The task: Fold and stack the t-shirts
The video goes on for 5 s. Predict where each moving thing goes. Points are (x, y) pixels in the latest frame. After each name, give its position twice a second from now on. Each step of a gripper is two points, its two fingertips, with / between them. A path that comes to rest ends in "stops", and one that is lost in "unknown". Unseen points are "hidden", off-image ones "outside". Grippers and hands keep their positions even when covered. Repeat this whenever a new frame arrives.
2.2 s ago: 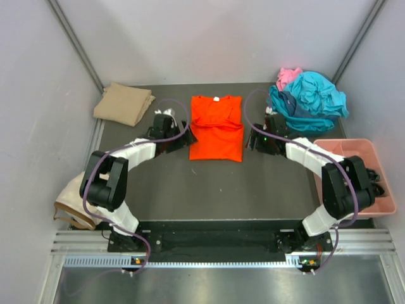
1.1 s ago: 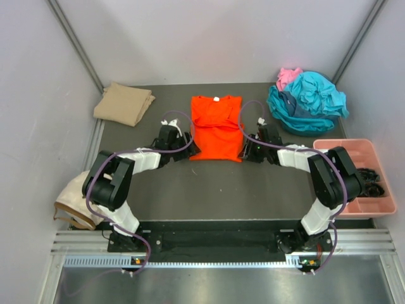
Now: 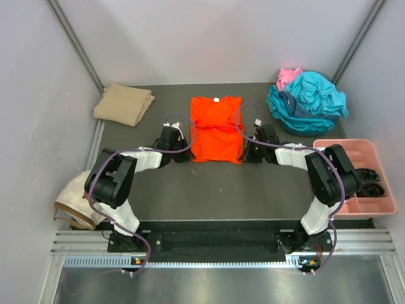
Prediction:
orange t-shirt: (216, 130) (215, 137) (216, 146) (216, 146) (216, 141) (215, 136) (214, 133) (216, 128) (217, 125) stops
robot's left gripper: (195, 157)/(195, 157) (190, 168)/(191, 168) (190, 177)/(190, 177) (188, 176)/(188, 176) (190, 152)/(191, 151) (188, 129)/(188, 128) (191, 121)/(191, 121) (191, 115)/(192, 114) (195, 109)/(196, 108) (191, 106)/(200, 96) (175, 121)/(184, 109)
robot's right gripper: (240, 160)/(240, 160) (245, 165)/(245, 165) (250, 174)/(250, 174) (252, 175)/(252, 175) (243, 145)/(243, 145) (242, 123)/(242, 123) (241, 122)/(241, 122) (243, 116)/(243, 116) (244, 113)/(244, 113) (243, 107)/(255, 112) (245, 120)/(260, 126)

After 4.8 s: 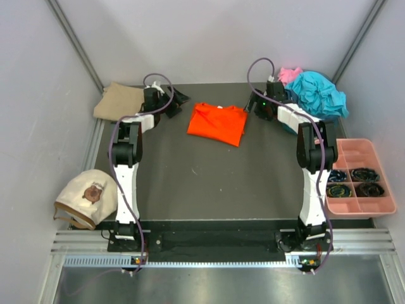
orange t-shirt: (218, 123) (218, 123) (218, 123) (218, 124) (219, 140) (215, 159) (209, 168) stops
robot's left gripper: (181, 109)/(190, 98) (181, 129)/(190, 119) (185, 131)/(194, 122) (194, 134)/(194, 134) (199, 150)/(199, 150) (191, 182)/(191, 182) (174, 187)/(188, 181) (167, 170)/(186, 163) (177, 160)/(193, 155) (182, 157)/(195, 153) (183, 156)/(193, 153)
robot's right gripper: (245, 111)/(259, 117) (243, 128)/(258, 135) (231, 138)/(243, 143) (235, 143)/(235, 143) (239, 155)/(239, 155) (249, 173)/(249, 173) (247, 176)/(257, 178) (242, 162)/(252, 165) (238, 155)/(247, 158) (236, 157)/(244, 160) (235, 155)/(237, 156)

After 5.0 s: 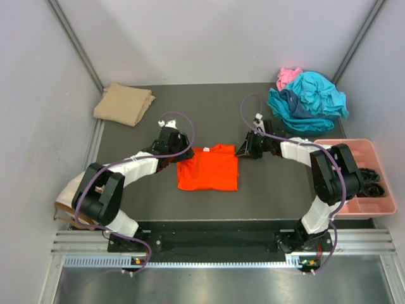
orange t-shirt: (208, 168) (207, 168) (207, 167) (206, 165) (206, 163) (205, 162) (205, 160) stops
robot's left gripper: (183, 156)/(193, 153) (187, 154)/(187, 154) (185, 150)/(185, 150) (181, 150)/(181, 150) (177, 149)/(177, 149) (175, 149)/(175, 149) (174, 149)/(174, 149) (173, 150)/(173, 150) (174, 153)/(174, 153) (177, 145)/(177, 145) (177, 147)/(177, 147)
robot's right gripper: (235, 155)/(237, 156) (235, 155)/(235, 155) (235, 154)/(235, 154) (234, 145)/(234, 145) (231, 138)/(231, 138) (227, 136)/(227, 136) (224, 135)/(224, 135) (222, 134)/(222, 134) (221, 137)/(221, 137) (222, 137)/(222, 137) (224, 133)/(224, 133)

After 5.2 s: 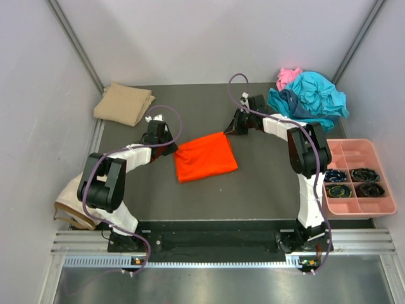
robot's left gripper: (177, 148)/(177, 148) (170, 151)/(183, 145) (161, 149)/(178, 142) (168, 142)/(185, 136) (181, 149)/(194, 143) (183, 153)/(196, 147) (186, 135)/(199, 129) (194, 136)/(205, 129) (189, 139)/(202, 133) (184, 161)/(199, 154) (185, 168)/(201, 162)
robot's right gripper: (224, 133)/(224, 133) (225, 132)/(226, 133) (226, 131)/(238, 135) (228, 135)/(240, 138) (223, 154)/(233, 158) (216, 159)/(226, 162) (221, 175)/(232, 177) (217, 179)/(228, 181) (211, 167)/(223, 169) (207, 151)/(220, 152) (211, 146)/(224, 147)

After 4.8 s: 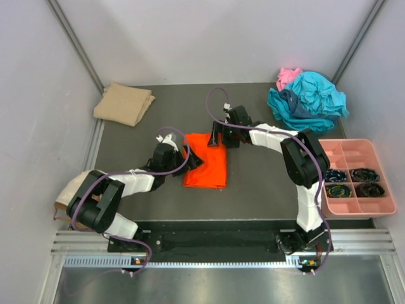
orange t-shirt: (205, 160) (206, 161) (207, 161) (207, 161) (211, 162) (212, 160) (210, 157) (210, 156) (212, 158) stops
robot's left gripper: (188, 168)/(203, 162) (180, 162)/(196, 156) (184, 160)/(200, 157) (188, 162)/(201, 160) (199, 165)/(199, 165) (201, 152)/(201, 152) (199, 136)/(199, 136) (201, 153)/(201, 153) (204, 157)/(204, 157) stops
robot's right gripper: (209, 145)/(223, 146) (215, 150)/(229, 151) (220, 153)/(235, 154) (221, 150)/(236, 151) (224, 144)/(240, 145) (227, 150)/(243, 151) (229, 154)/(245, 155) (229, 153)/(245, 155) (229, 155)/(245, 157) (226, 167)/(240, 174) (218, 161)/(228, 168)

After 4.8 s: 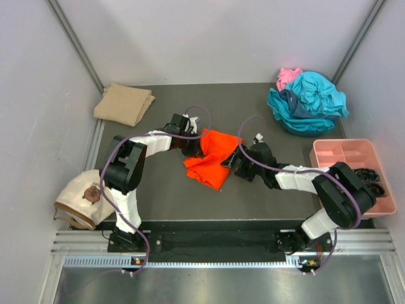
orange t-shirt: (213, 158) (214, 159) (215, 160) (216, 161) (215, 162) (218, 163) (219, 163) (219, 163) (204, 143) (188, 123) (170, 113)
robot's left gripper: (204, 157)/(204, 157) (204, 157)/(204, 157) (199, 157)/(211, 156) (196, 157)/(208, 156) (200, 158)/(211, 157) (209, 159)/(218, 158) (216, 162)/(216, 162) (214, 159)/(214, 159) (197, 140)/(197, 140) (189, 114)/(189, 114) (167, 107)/(167, 107)
robot's right gripper: (222, 164)/(235, 172) (223, 168)/(223, 168) (226, 169)/(227, 169) (227, 170)/(231, 171) (223, 161)/(238, 165) (224, 161)/(239, 165) (224, 162)/(239, 166) (224, 163)/(239, 167) (225, 163)/(240, 167) stops

